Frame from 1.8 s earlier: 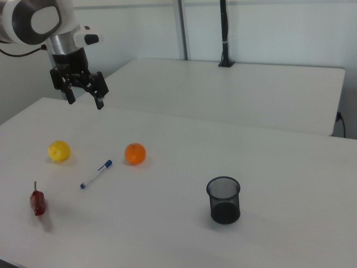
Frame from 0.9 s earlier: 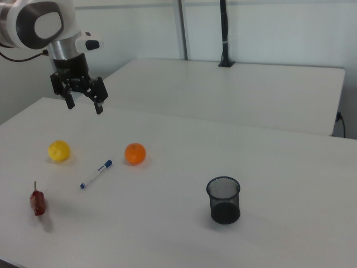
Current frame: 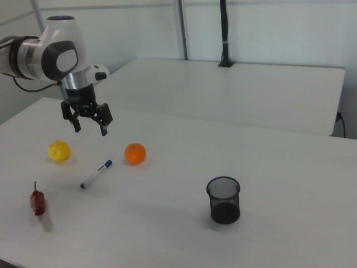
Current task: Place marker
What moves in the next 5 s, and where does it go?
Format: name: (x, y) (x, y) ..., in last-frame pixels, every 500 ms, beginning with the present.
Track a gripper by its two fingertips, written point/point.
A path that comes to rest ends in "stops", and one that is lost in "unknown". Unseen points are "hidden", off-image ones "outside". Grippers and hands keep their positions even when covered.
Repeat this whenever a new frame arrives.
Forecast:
white marker with blue cap: (96, 174) (96, 174) (96, 174) (96, 174) (96, 174) (98, 174) (99, 174) (98, 161) (97, 141) (96, 121) (130, 123)
gripper: (107, 136)/(83, 133) (110, 145)/(86, 143) (111, 155)/(88, 153) (113, 164)/(91, 162) (113, 171)/(97, 169) (110, 172)/(102, 171) (108, 172)/(104, 171) (107, 159)/(103, 159) (98, 133)/(94, 133) (103, 115)/(99, 114) (130, 106)/(125, 105)

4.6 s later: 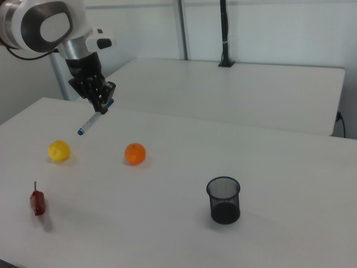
white marker with blue cap: (96, 117) (139, 125) (182, 133) (218, 143) (231, 160) (231, 169) (229, 176) (228, 184) (227, 192) stops
gripper: (107, 113)/(103, 112) (141, 103)/(136, 102) (187, 106)/(183, 105) (231, 138)/(227, 137) (243, 154)/(239, 153) (241, 160)/(236, 159) (241, 165)/(235, 163) (247, 166)/(228, 159) (245, 161)/(221, 150) (203, 135)/(179, 124) (140, 109)/(119, 99)

